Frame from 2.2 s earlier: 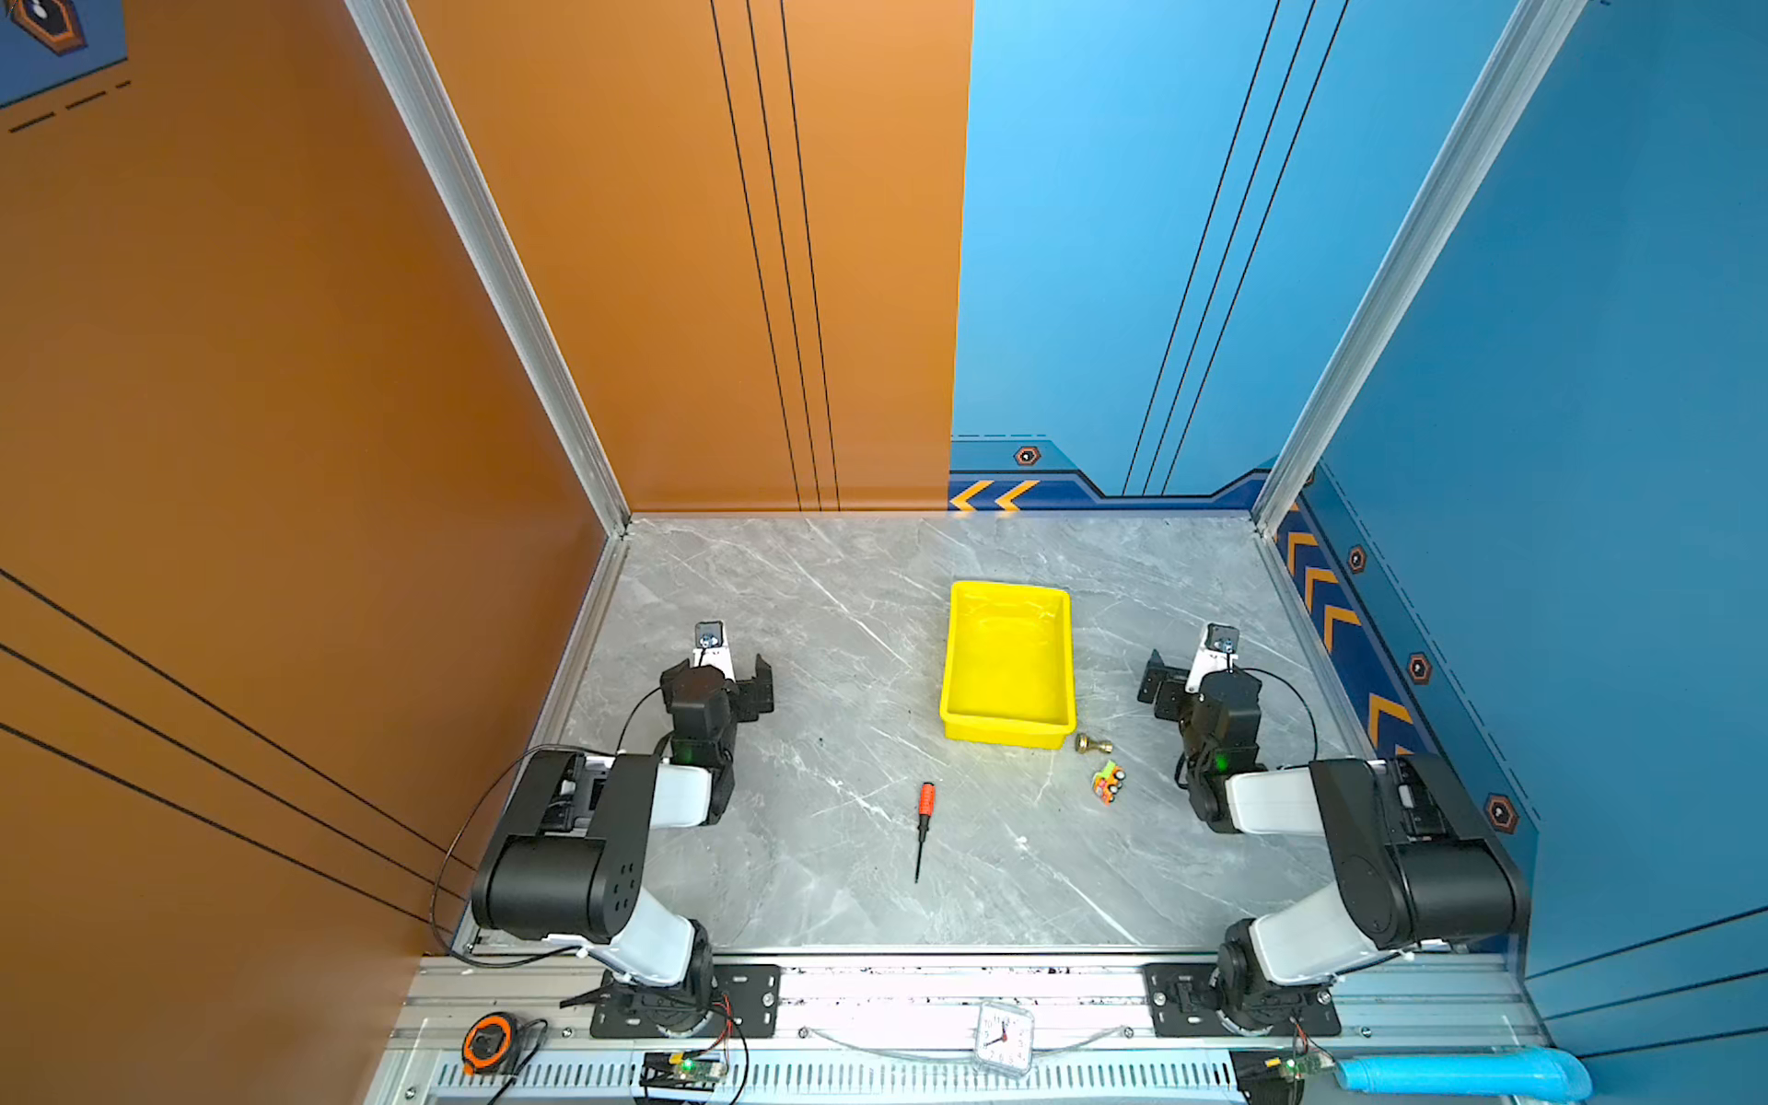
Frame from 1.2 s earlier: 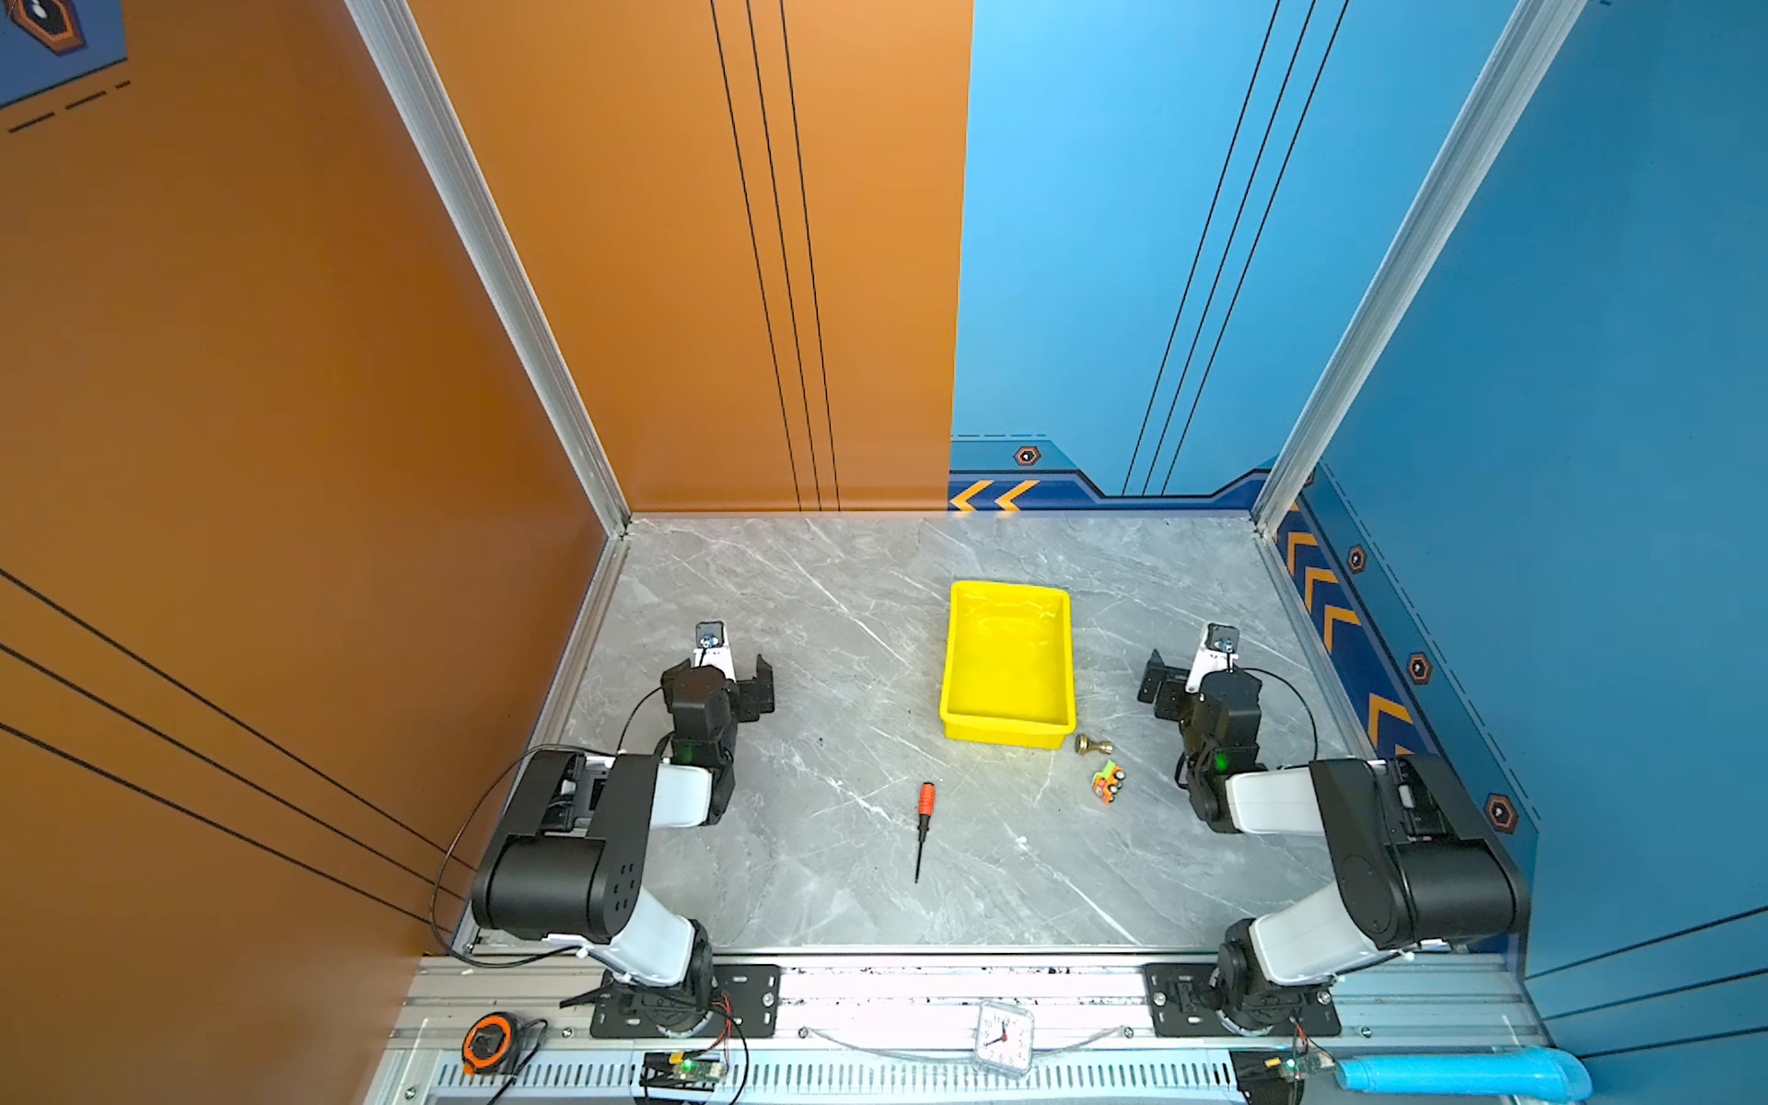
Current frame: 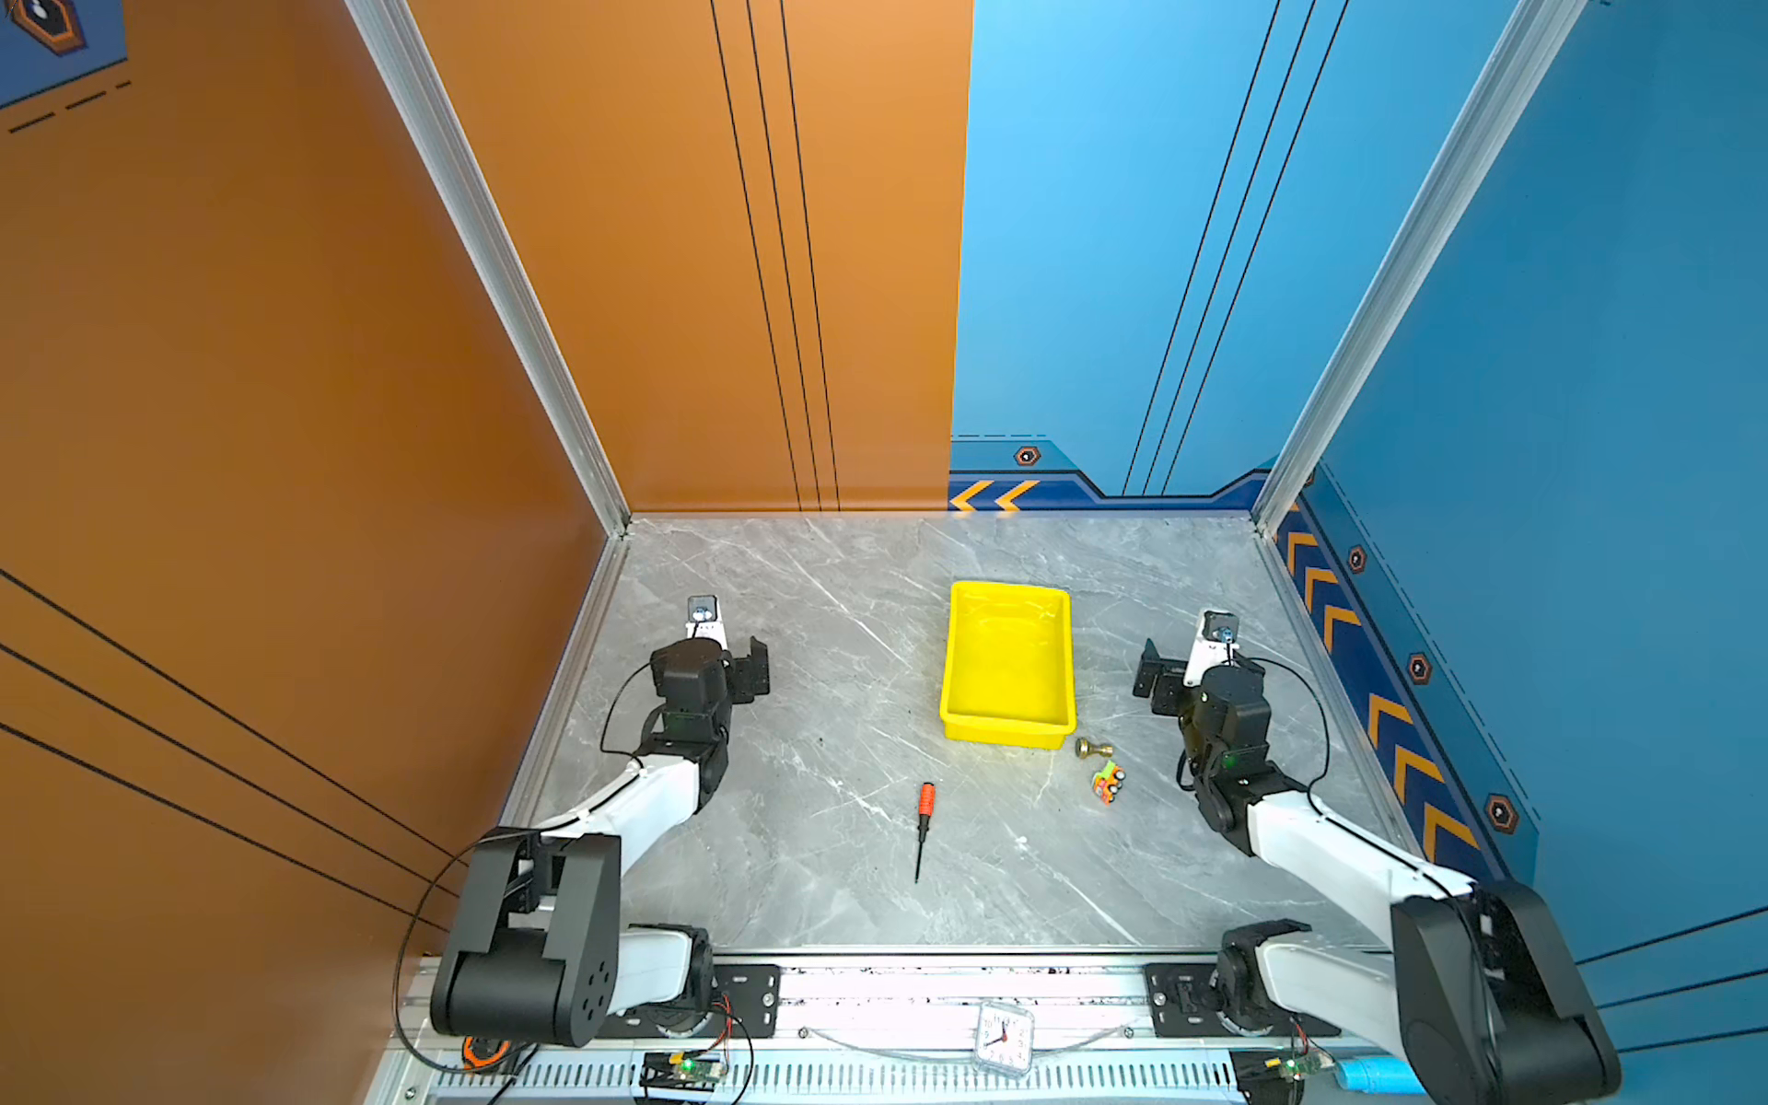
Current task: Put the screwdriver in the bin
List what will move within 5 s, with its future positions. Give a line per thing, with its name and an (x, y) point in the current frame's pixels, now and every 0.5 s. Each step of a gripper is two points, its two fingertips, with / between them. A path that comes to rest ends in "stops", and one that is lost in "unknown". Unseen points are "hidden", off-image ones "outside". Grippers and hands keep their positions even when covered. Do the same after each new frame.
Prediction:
red-handled screwdriver: (923, 823) (923, 823) (923, 823) (923, 823) (923, 823) (923, 823) (922, 823) (917, 823) (906, 798) (932, 685) (996, 644)
left gripper: (680, 644)/(754, 638) (707, 649)/(782, 646) (787, 715)/(865, 715) (822, 739)/(896, 740) (857, 763)/(927, 765) (892, 787)/(959, 790) (898, 791)/(952, 793) (908, 792)/(933, 792) (897, 765)/(922, 765) (921, 656)/(946, 656) (985, 619)/(1009, 619)
right gripper: (1149, 638)/(1224, 646) (1113, 660)/(1188, 666) (1064, 713)/(1144, 715) (1060, 730)/(1140, 727) (1056, 748)/(1136, 739) (1052, 765)/(1133, 751) (1059, 760)/(1139, 749) (1061, 759)/(1141, 748) (1059, 751)/(1139, 741) (1054, 735)/(1134, 727) (1062, 711)/(1139, 705)

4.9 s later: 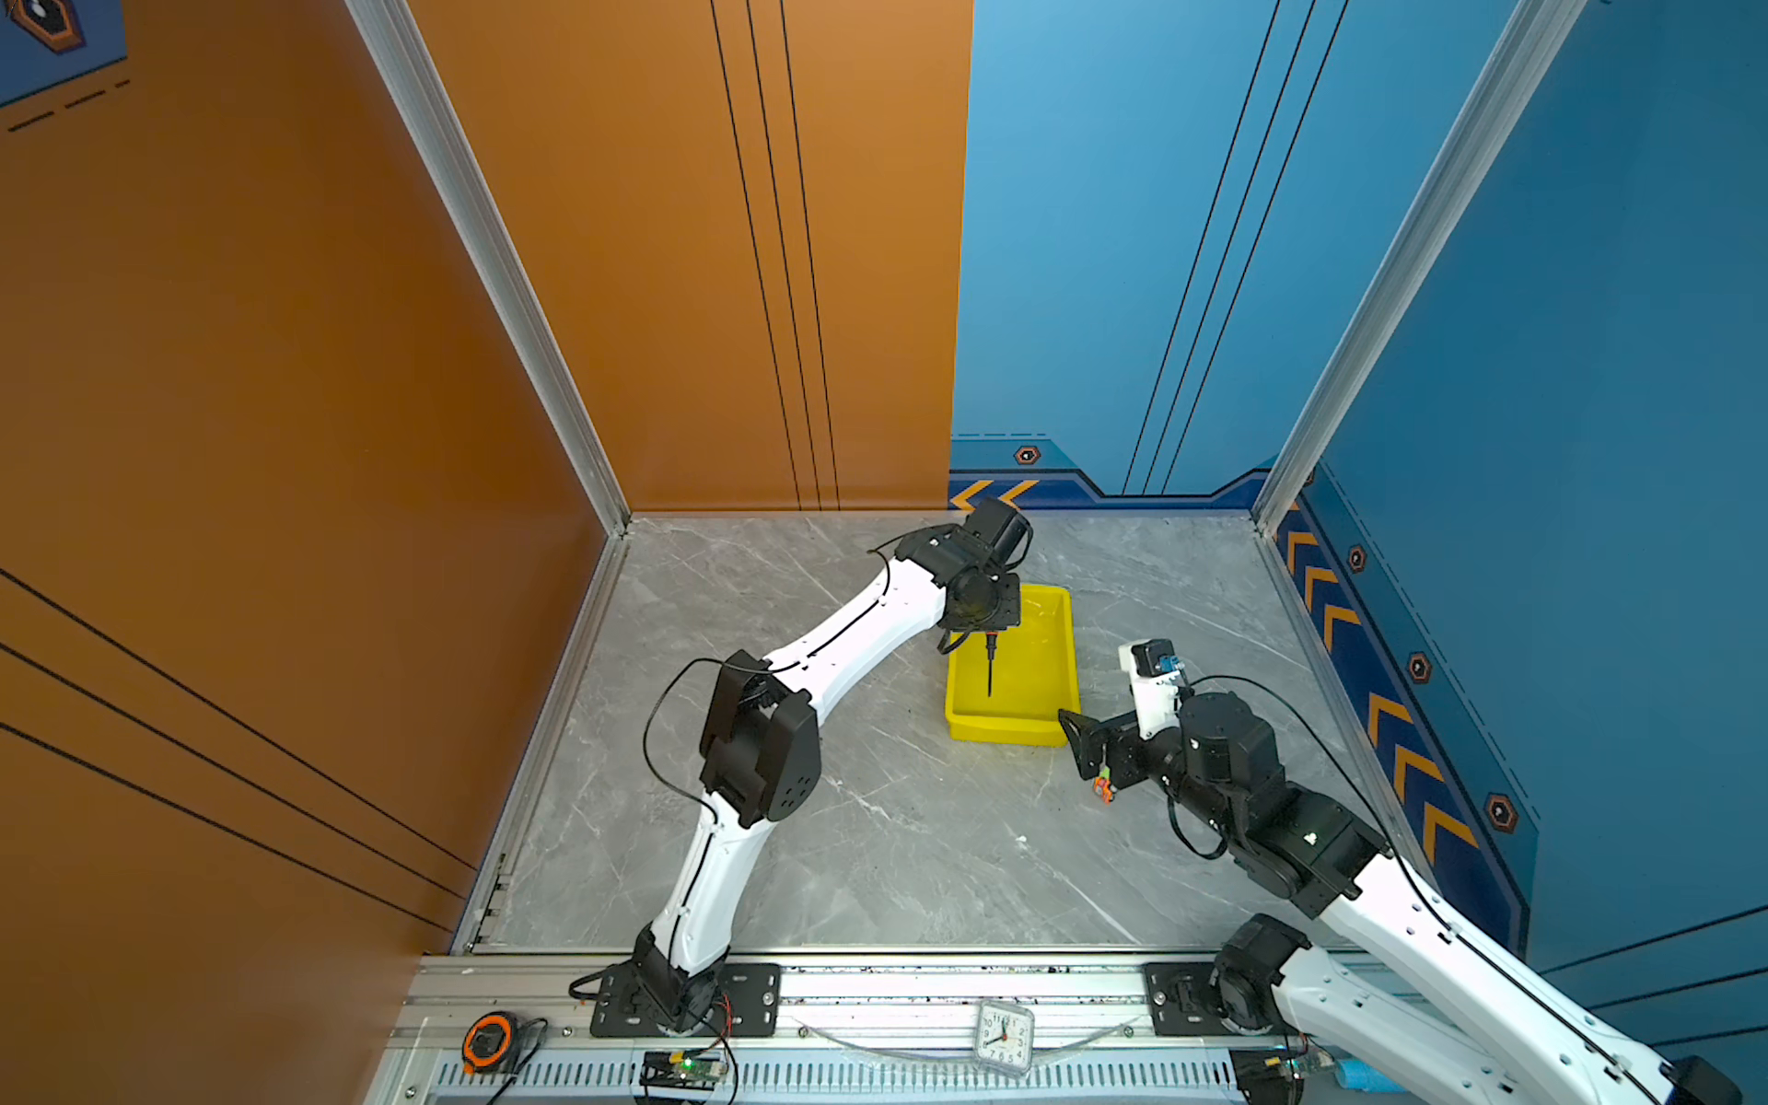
red-handled screwdriver: (992, 641) (1009, 656) (1010, 672) stops
left gripper: (981, 616)/(1005, 616) (998, 632)/(1020, 632) (999, 650)/(1021, 650) (993, 655)/(1018, 655) (987, 654)/(1029, 654) (969, 651)/(1036, 651) (895, 667)/(969, 670) (738, 709)/(818, 709) (670, 721)/(750, 718) (659, 702)/(736, 698) (671, 666)/(745, 660)
right gripper: (1061, 713)/(1138, 707) (1064, 706)/(1141, 699) (1064, 710)/(1141, 702) (1065, 709)/(1143, 702) (1073, 707)/(1151, 701) (1088, 703)/(1165, 699) (1122, 696)/(1199, 699) (1136, 699)/(1213, 704) (1151, 712)/(1228, 717) (1153, 699)/(1229, 705) (1148, 670)/(1223, 676)

